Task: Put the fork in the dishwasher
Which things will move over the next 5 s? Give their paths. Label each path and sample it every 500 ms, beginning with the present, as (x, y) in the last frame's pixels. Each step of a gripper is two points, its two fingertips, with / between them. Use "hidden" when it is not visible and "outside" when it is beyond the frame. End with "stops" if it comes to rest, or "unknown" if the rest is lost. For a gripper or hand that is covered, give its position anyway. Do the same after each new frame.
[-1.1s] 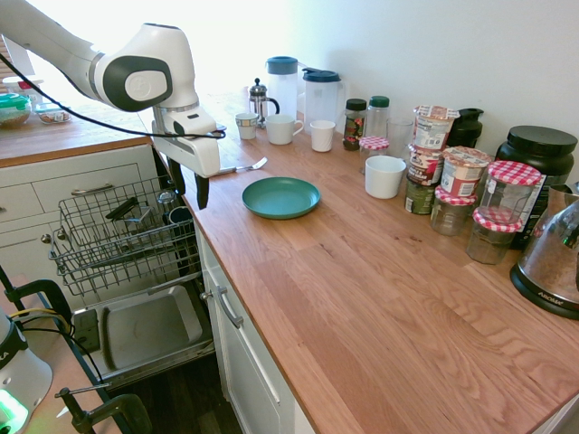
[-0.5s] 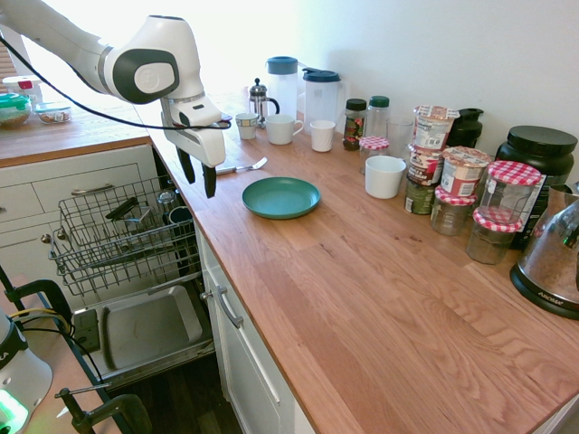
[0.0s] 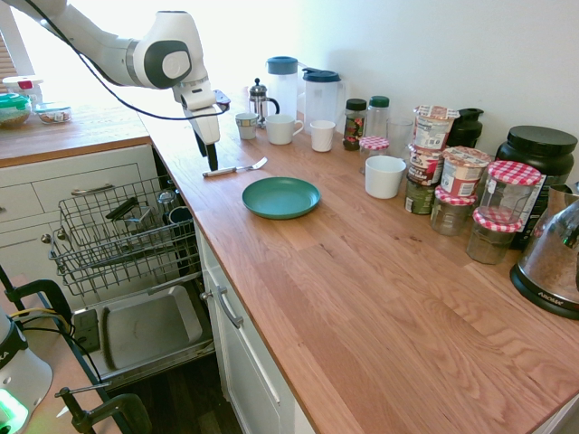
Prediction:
silver metal fork: (236, 169) (236, 169) (236, 169) (236, 169) (236, 169) (235, 169) (234, 168) (215, 161) (173, 153) (145, 164) (121, 193)
gripper: (214, 169)/(206, 156) (222, 164)/(217, 152) (228, 167)/(226, 156) (233, 172)/(232, 162) (234, 173)/(232, 163) (233, 171)/(232, 165) (234, 168)/(234, 167) (212, 156)/(212, 155) (164, 153)/(164, 152) (142, 160)/(142, 159) (110, 193)/(110, 192)

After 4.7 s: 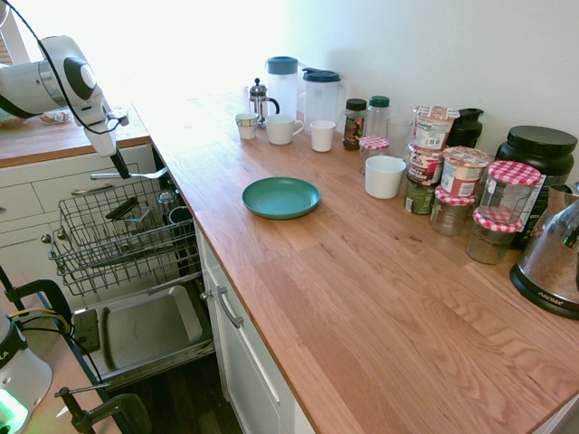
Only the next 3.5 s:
silver metal fork: (129, 175) (113, 208) (118, 225) (124, 240) (129, 254) (131, 256) stops
gripper: (125, 175)/(125, 175) (108, 208)/(108, 208) (115, 230)/(115, 229) (127, 245)/(127, 245) (129, 251)/(129, 250) (129, 253)/(128, 251) (127, 242)/(126, 235) (118, 213)/(118, 202)

